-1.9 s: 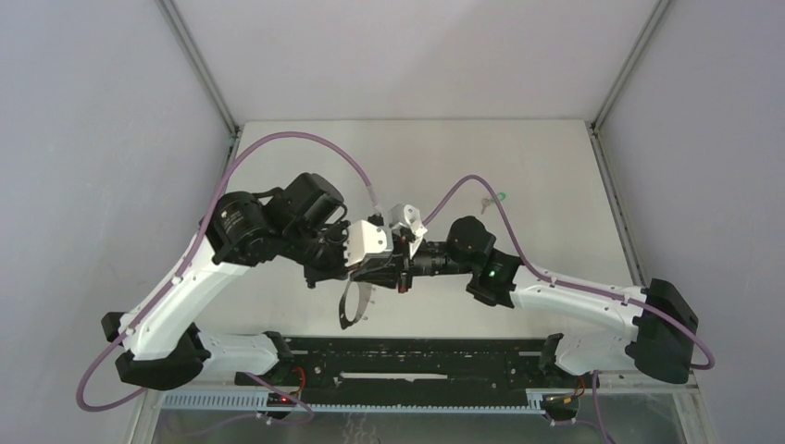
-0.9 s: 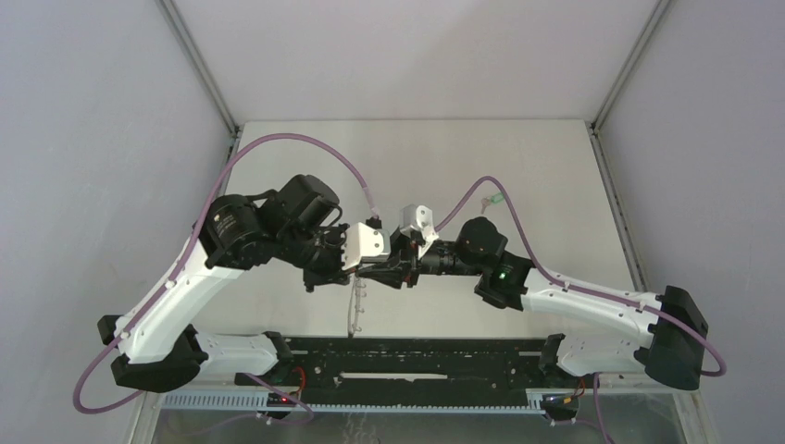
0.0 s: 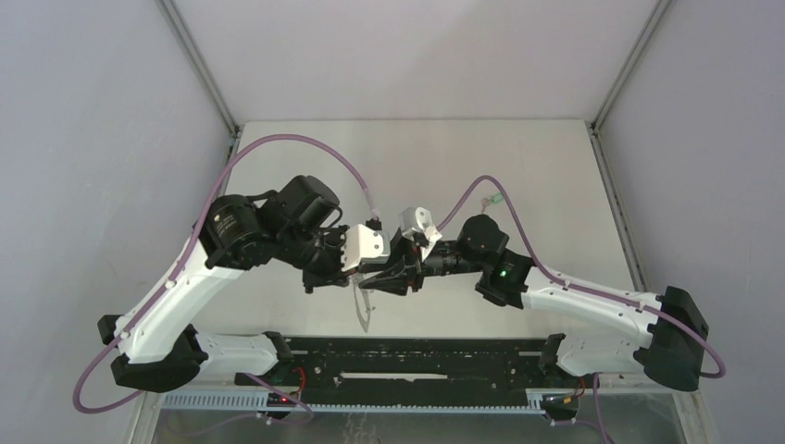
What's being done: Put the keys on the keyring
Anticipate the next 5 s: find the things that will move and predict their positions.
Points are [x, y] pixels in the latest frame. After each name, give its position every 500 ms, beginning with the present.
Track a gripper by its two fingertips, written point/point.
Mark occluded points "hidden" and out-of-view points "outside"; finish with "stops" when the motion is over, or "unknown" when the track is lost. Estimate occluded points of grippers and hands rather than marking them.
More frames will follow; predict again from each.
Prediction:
large metal keyring with small rings: [361, 297] [359, 299] [358, 300] [368, 296] [377, 290] [378, 291] [375, 289] [374, 291] [370, 290] stops
robot's left gripper: [347, 284]/[347, 284] [347, 284]/[347, 284] [345, 284]/[345, 284] [346, 270]/[347, 286] [355, 271]/[357, 283] [365, 264]/[366, 274] [371, 267]/[372, 272] [372, 270]/[372, 270] [367, 277]/[367, 277] stops
robot's right gripper: [359, 283]/[358, 270] [355, 280]/[354, 274] [352, 279]/[352, 279] [363, 270]/[363, 270] [377, 262]/[377, 262] [378, 261]/[378, 261] [376, 262]/[376, 262] [373, 264]/[373, 264] [383, 254]/[383, 243] [375, 268]/[375, 261] [369, 269]/[368, 265]

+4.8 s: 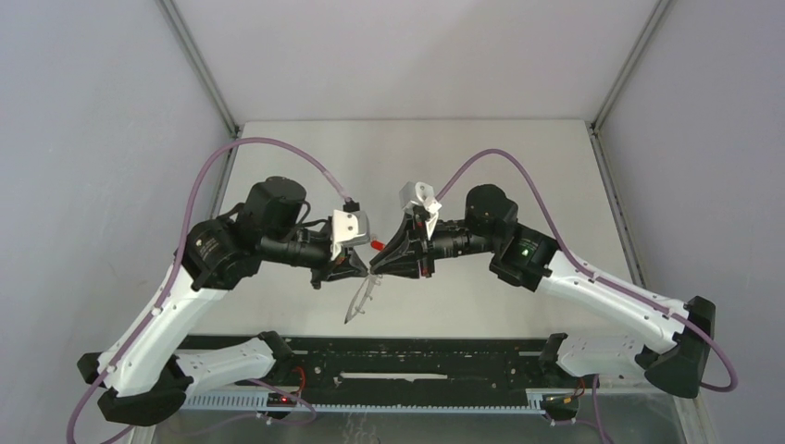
large metal keyring with small rings: [365, 292] [367, 292] [376, 292] [382, 288] [380, 289] [377, 292] [378, 292] [372, 288] [377, 292] stops
robot's left gripper: [366, 273]/[366, 273] [366, 273]/[366, 273] [364, 270]/[365, 280] [374, 269]/[375, 280] [373, 257]/[374, 271] [375, 255]/[376, 267] [376, 255]/[377, 265] [372, 265]/[372, 265] [375, 270]/[375, 270] [372, 273]/[372, 273] [372, 276]/[372, 276]
robot's right gripper: [370, 270]/[370, 265] [366, 269]/[366, 268] [371, 270]/[371, 270] [383, 260]/[383, 260] [381, 254]/[381, 254] [383, 254]/[383, 254] [376, 259]/[376, 259] [384, 256]/[382, 248] [380, 259]/[379, 249] [375, 274]/[375, 269] [372, 271]/[372, 271]

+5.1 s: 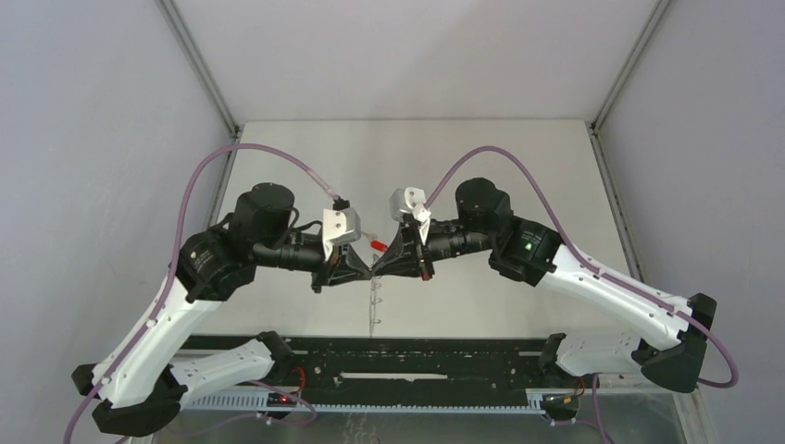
robot's left gripper: [371, 275]/[371, 276] [365, 266]/[366, 292] [373, 253]/[376, 277] [376, 259]/[376, 284] [376, 264]/[376, 278] [376, 269]/[376, 272] [373, 271]/[373, 273] [373, 271]/[373, 271] [370, 271]/[370, 271] [366, 278]/[366, 278] [366, 287]/[366, 287]
robot's right gripper: [371, 270]/[371, 270] [383, 263]/[383, 263] [381, 265]/[381, 265] [378, 264]/[378, 264] [376, 265]/[376, 265] [374, 265]/[374, 265] [373, 266]/[373, 266] [372, 266]/[372, 266] [371, 272]/[371, 269] [378, 280]/[378, 271] [373, 291]/[373, 278]

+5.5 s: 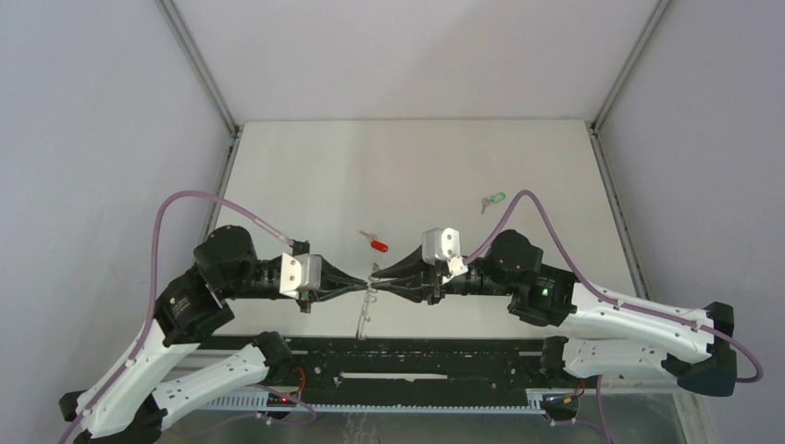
large metal keyring with small rings: [367, 302] [369, 301] [372, 299] [374, 302] [372, 291] stops
robot's left gripper: [368, 286]/[368, 286] [368, 278]/[368, 295] [368, 286]/[368, 286] [367, 286]/[367, 286] [370, 268]/[370, 268] stops
robot's right gripper: [371, 284]/[372, 277] [368, 284]/[368, 284] [367, 285]/[367, 285] [372, 296]/[377, 250] [434, 221]/[461, 206] [488, 204]/[508, 208] [481, 177]/[496, 182] [480, 191]/[497, 198] [482, 193]/[495, 199] [483, 195]/[493, 200] [487, 197]/[493, 199]

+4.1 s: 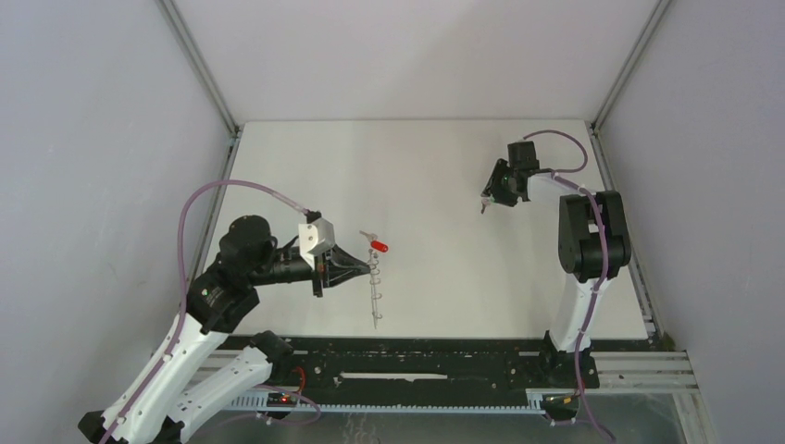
key with green tag: [493, 201] [493, 201] [493, 201] [493, 201] [493, 201] [493, 201] hidden hidden [418, 283] [408, 288] [408, 288]
robot's right gripper: [483, 194]/[495, 200] [484, 196]/[493, 200] [487, 196]/[492, 199] [488, 194]/[491, 196] [486, 196]/[490, 199] [488, 198]/[488, 198] [444, 226]/[444, 226] [416, 290]/[416, 290] [417, 282]/[417, 282] [410, 297]/[410, 297] [405, 302]/[425, 278]

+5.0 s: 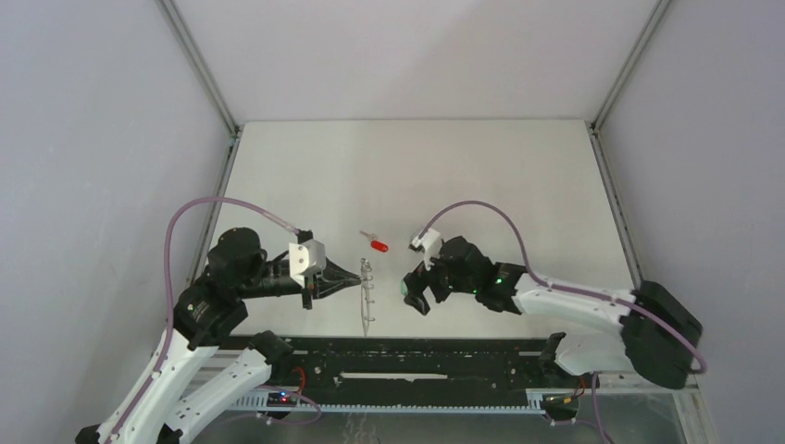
key with green tag: [408, 288] [408, 288] [408, 288] [408, 288] [407, 288] [404, 300] [402, 307] [412, 303] [421, 300] stops
robot's right gripper: [406, 298]/[427, 275] [420, 285]/[437, 274] [406, 296]/[415, 287] [405, 294]/[413, 286] [406, 289]/[406, 289] [408, 291]/[408, 291] [398, 298]/[398, 298] [406, 282]/[406, 282] [417, 287]/[418, 287] stops

